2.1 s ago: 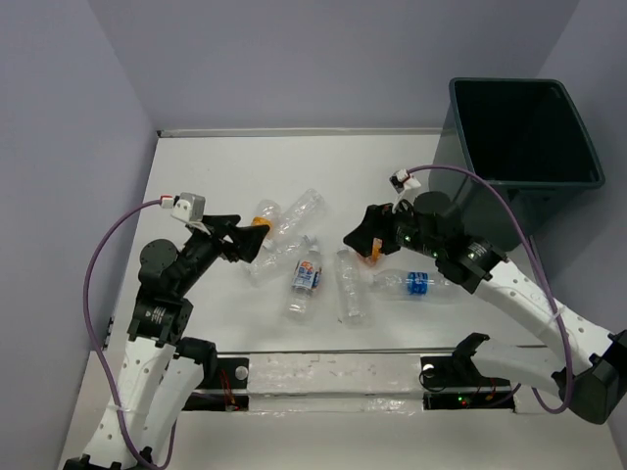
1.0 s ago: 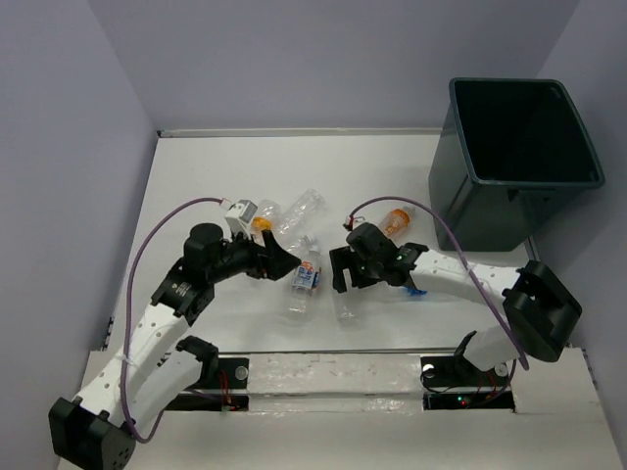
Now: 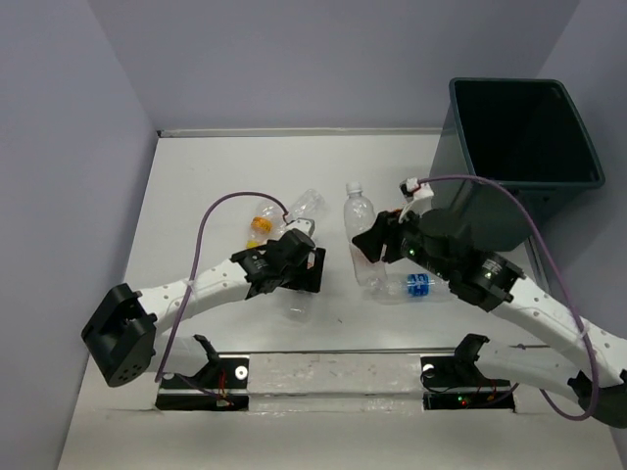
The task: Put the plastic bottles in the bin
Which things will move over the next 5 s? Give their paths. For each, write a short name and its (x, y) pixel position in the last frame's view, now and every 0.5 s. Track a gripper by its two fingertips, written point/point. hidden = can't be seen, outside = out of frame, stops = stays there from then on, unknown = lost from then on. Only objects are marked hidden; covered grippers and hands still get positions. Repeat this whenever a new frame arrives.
clear bottle with white cap: (363, 237) (533, 97) hidden hidden hidden hidden hidden hidden hidden hidden hidden
bottle with blue, white and orange label: (305, 281) (305, 281) (314, 265) (343, 236) (369, 229) (383, 207) (442, 123) (493, 119) hidden hidden hidden
orange bottle: (385, 235) (385, 235) (385, 235) (385, 235) (385, 235) (385, 235) (385, 235) (385, 235) (384, 232) (384, 215) (390, 219)
robot's left gripper: (284, 275)/(317, 282) (289, 282)/(317, 289) (302, 265)/(324, 270) (332, 236)/(350, 246) (361, 229)/(376, 243) (350, 226)/(373, 247) (330, 232)/(360, 245) (357, 228)/(386, 244) (358, 238)/(377, 250) (355, 222)/(377, 234) (366, 234)/(386, 253)
robot's right gripper: (354, 235)/(371, 231) (503, 92)/(533, 100) (505, 103)/(548, 116) (426, 149)/(453, 138) (360, 211)/(372, 197) (358, 195)/(368, 188) (471, 69)/(503, 77) (497, 99)/(539, 112) (464, 118)/(499, 123) (398, 192)/(420, 193) (387, 200)/(396, 200)

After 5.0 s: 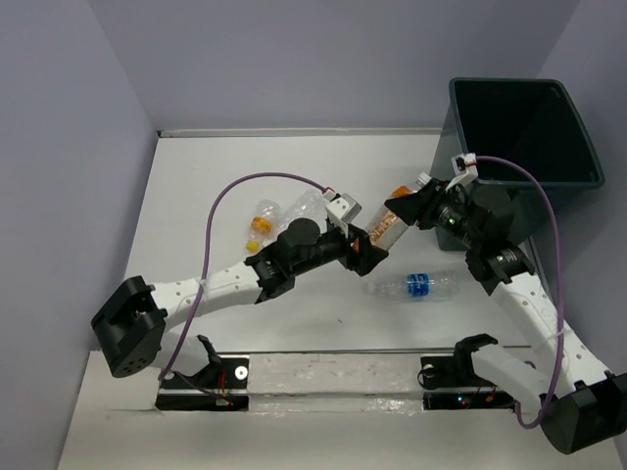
orange bottle: (391, 219) (461, 131) (524, 112) hidden hidden hidden hidden hidden hidden hidden hidden
clear bottle with blue label: (414, 285) (414, 285) (415, 285) (414, 282) (399, 249) (386, 230) (388, 224) (406, 166) (512, 115) hidden hidden
robot's left gripper: (365, 234)/(387, 254) (372, 246)/(393, 273) (383, 272)/(400, 300) (387, 277)/(402, 305) (363, 265)/(382, 285) (355, 248)/(377, 263) (360, 244)/(382, 262) (332, 232)/(363, 249) (281, 205)/(315, 208) (276, 205)/(307, 212) (285, 207)/(315, 215)
robot's right gripper: (388, 198)/(396, 199) (480, 81)/(502, 87) (530, 88)/(573, 106) (490, 103)/(532, 116) (427, 188)/(452, 188) (411, 203)/(432, 202) (396, 208)/(406, 207) (412, 156)/(427, 155) (528, 81)/(559, 96) (509, 100)/(552, 117) (465, 126)/(499, 133)

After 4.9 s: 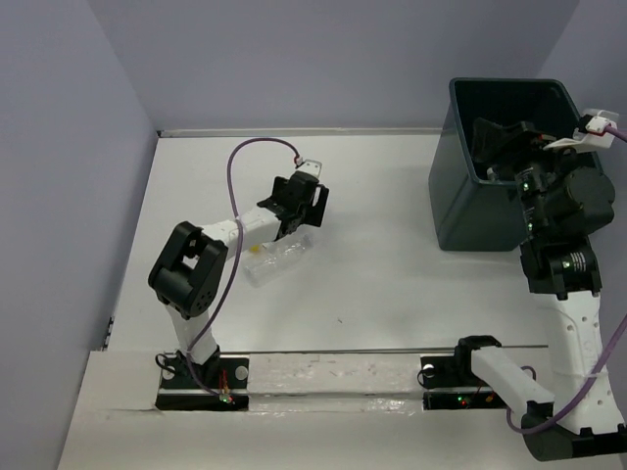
clear unlabelled bottle: hidden (298, 222) (302, 211) (324, 209) (336, 219) hidden hidden (486, 170) stops
clear bottle with white cap: (277, 259) (287, 270) (310, 293) (324, 309) (329, 315) (325, 310) (320, 305) (315, 299) (332, 254) (397, 206) (501, 124)
robot's left gripper: (283, 206)/(313, 214) (290, 212)/(313, 219) (294, 199)/(317, 204) (321, 202)/(341, 212) (329, 207)/(355, 227) (319, 269)/(345, 286) (292, 302)/(323, 317) (293, 315)/(315, 326) (318, 275)/(340, 285) (331, 266)/(359, 282) (288, 223)/(323, 225)
robot's right gripper: (479, 117)/(515, 125) (433, 158)/(457, 156) (394, 171)/(414, 166) (339, 197)/(360, 194) (341, 188)/(355, 186) (487, 68)/(519, 76) (508, 95)/(554, 110) (424, 140)/(455, 138) (349, 222)/(369, 217) (335, 229)/(347, 226) (461, 73)/(490, 81)

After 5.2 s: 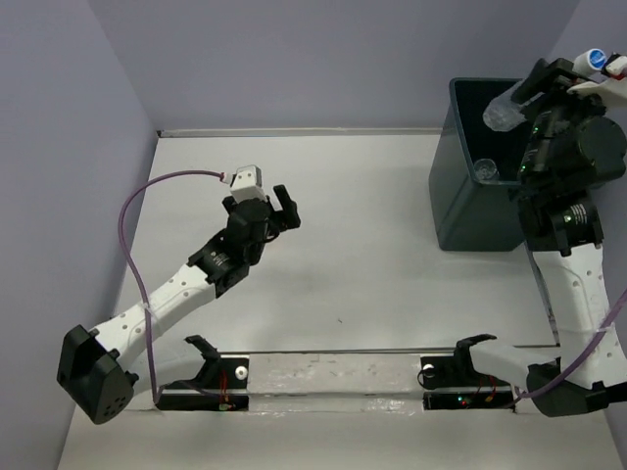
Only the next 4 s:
small bottle with yellow cap: hidden (262, 225) (265, 225) (287, 234) (316, 246) (334, 224) (430, 152) (516, 132) (503, 173)
robot's left gripper: (261, 210)/(295, 204) (238, 210)/(271, 204) (248, 227)/(278, 226) (262, 239)/(283, 238) (314, 249)/(331, 255) (319, 250)/(339, 260) (275, 219)/(305, 232) (250, 234)/(283, 244) (240, 227)/(273, 236)
robot's right gripper: (539, 57)/(572, 72) (490, 94)/(533, 108) (389, 139)/(420, 134) (342, 201)/(367, 197) (328, 225)/(349, 224) (323, 230)/(334, 229) (448, 90)/(472, 97) (507, 92)/(546, 112) (405, 157)/(418, 142)

